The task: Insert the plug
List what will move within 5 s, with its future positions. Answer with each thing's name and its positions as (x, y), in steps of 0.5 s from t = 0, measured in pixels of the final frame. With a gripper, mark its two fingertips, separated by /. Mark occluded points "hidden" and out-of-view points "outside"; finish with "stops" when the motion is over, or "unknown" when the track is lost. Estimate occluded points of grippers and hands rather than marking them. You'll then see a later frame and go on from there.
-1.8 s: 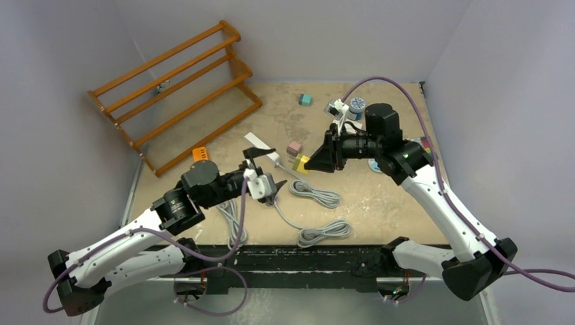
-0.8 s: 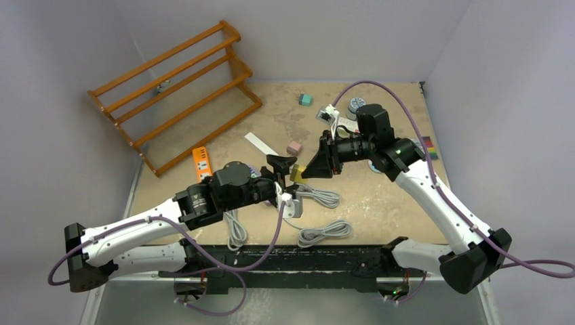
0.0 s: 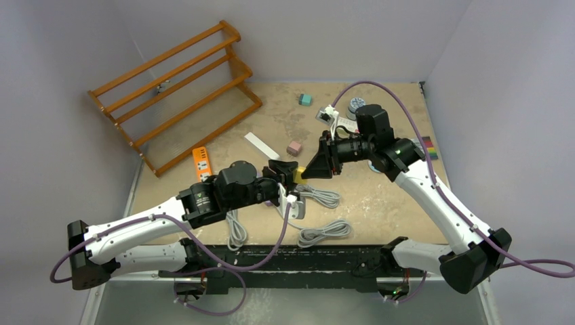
yellow plug: (299, 174) (299, 165) (300, 158) (300, 158) (300, 158) (307, 157) (315, 153) (312, 127) hidden hidden hidden
robot's left gripper: (299, 166)/(299, 180) (295, 157)/(301, 171) (296, 151)/(304, 164) (296, 151)/(304, 164) (296, 151)/(304, 164) (275, 147)/(293, 168) (231, 153)/(258, 164) (229, 150)/(259, 152) (230, 162)/(256, 151) (238, 180)/(255, 171) (238, 176)/(252, 169)
robot's right gripper: (302, 174)/(304, 171) (309, 163)/(318, 152) (302, 156)/(309, 150) (298, 156)/(303, 151) (297, 158)/(299, 155) (303, 158)/(306, 154) (315, 166)/(314, 157) (307, 121)/(311, 117) (303, 169)/(309, 167) (289, 172)/(295, 169) (273, 188)/(279, 184)

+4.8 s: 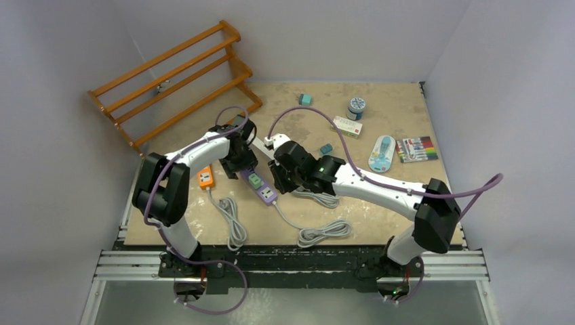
robot's left gripper: (238, 177)/(252, 169) (239, 176)/(252, 168) (238, 176)/(252, 168) (233, 174)/(255, 162) (232, 174)/(254, 162) (232, 177)/(253, 164) (232, 177)/(253, 164) (232, 177)/(253, 165) (216, 158)/(236, 141) (207, 159)/(225, 139) (206, 168)/(224, 149)
robot's right gripper: (277, 184)/(283, 180) (268, 192)/(273, 188) (262, 190)/(267, 186) (265, 192)/(270, 188) (264, 192)/(269, 188) (264, 190)/(269, 186) (263, 190)/(269, 186) (264, 191)/(269, 187) (265, 190)/(271, 186) (266, 191)/(271, 187) (267, 195)/(272, 190)

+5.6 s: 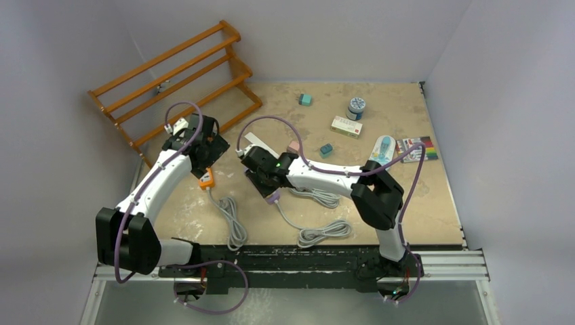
purple power strip: (261, 185) (261, 185) (261, 185) (261, 185) (261, 185) (261, 185) (261, 185) (261, 185) (265, 180) (281, 162) (297, 143)
robot's right gripper: (264, 193)/(270, 189) (263, 197)/(277, 187) (254, 174)/(268, 165) (256, 181)/(264, 175) (257, 180)/(263, 176) (256, 181)/(264, 175) (249, 185)/(266, 174) (261, 201)/(282, 187) (262, 202)/(281, 190) (266, 199)/(277, 192) (295, 165)/(310, 159)

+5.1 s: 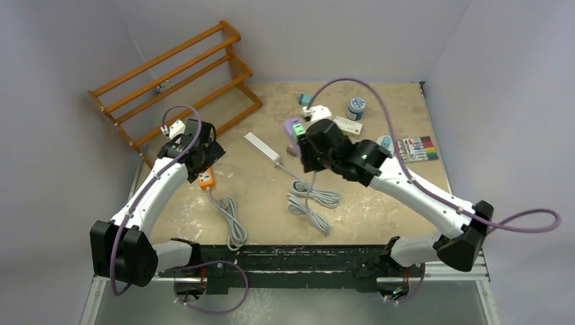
purple power strip: (299, 141) hidden (336, 142) (340, 136) (347, 128) (349, 124) hidden (349, 127) stops
small white box: (346, 126) (346, 126) (346, 124) hidden hidden hidden (363, 110) stops
blue and white jar: (356, 109) (356, 109) (356, 108) (362, 105) (370, 101) (376, 99) stops
robot's left gripper: (197, 173)/(217, 155) (198, 174)/(219, 157) (201, 174)/(222, 159) (203, 174)/(224, 159) (204, 174)/(224, 160) (205, 175)/(225, 160) (203, 176)/(224, 161) (219, 175)/(241, 163) (247, 180)/(269, 169) (266, 175)/(287, 163) (283, 174)/(297, 166)
robot's right gripper: (304, 159)/(319, 154) (357, 156)/(372, 158) (338, 157)/(351, 157) (335, 154)/(347, 153) (344, 144)/(356, 144) (344, 135)/(357, 136) (336, 130)/(360, 130) (327, 173)/(350, 170) (334, 179)/(343, 178) (339, 176)/(341, 176) (339, 176)/(343, 176)

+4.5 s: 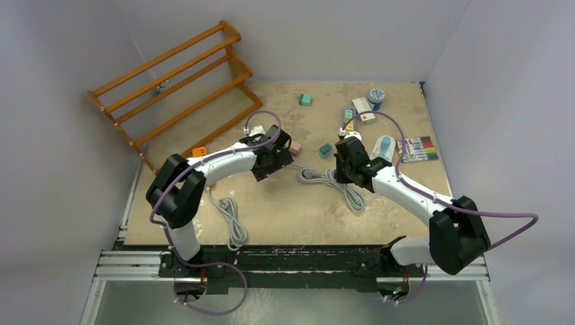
robot's left gripper: (267, 175)/(288, 163) (283, 174)/(297, 167) (271, 178)/(272, 177) (260, 177)/(276, 171) (281, 173)/(299, 163) (290, 169)/(292, 168) (266, 184)/(267, 184) (253, 182)/(274, 177) (230, 157)/(253, 150) (236, 147)/(260, 142) (247, 150)/(254, 149)
robot's right gripper: (339, 176)/(341, 176) (339, 176)/(343, 175) (342, 177)/(347, 177) (343, 176)/(347, 176) (343, 174)/(348, 174) (342, 173)/(347, 173) (343, 176)/(348, 176) (330, 162)/(350, 161) (299, 171)/(313, 167) (304, 174)/(318, 170) (292, 188)/(306, 182)

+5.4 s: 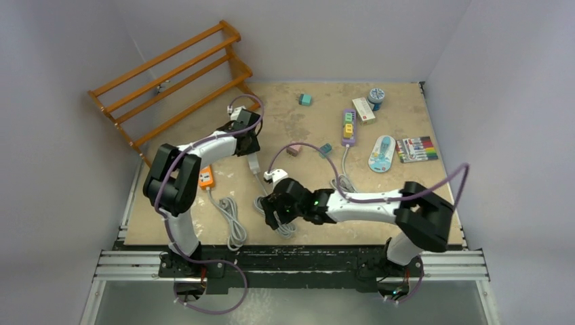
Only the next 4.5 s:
white power strip: (251, 154) (262, 157) (273, 158) stops
dark teal plug: (325, 150) (325, 150) (325, 150) (325, 150) (325, 150) (325, 150) (325, 150) (325, 150) (307, 148) (288, 161)
robot's left gripper: (247, 151)/(254, 149) (254, 156)/(260, 153) (270, 159)/(274, 154) (255, 164)/(269, 152) (230, 153)/(251, 142) (206, 141)/(232, 128) (198, 145)/(223, 130) (199, 145)/(224, 132) (214, 144)/(238, 136) (255, 142)/(272, 159)
robot's right gripper: (267, 220)/(283, 209) (290, 214)/(292, 214) (311, 207)/(313, 206) (313, 207)/(315, 206) (280, 213)/(301, 203) (320, 142)/(338, 149) (317, 145)/(333, 154) (324, 149)/(330, 152) (308, 141)/(314, 140) (290, 169)/(292, 163)

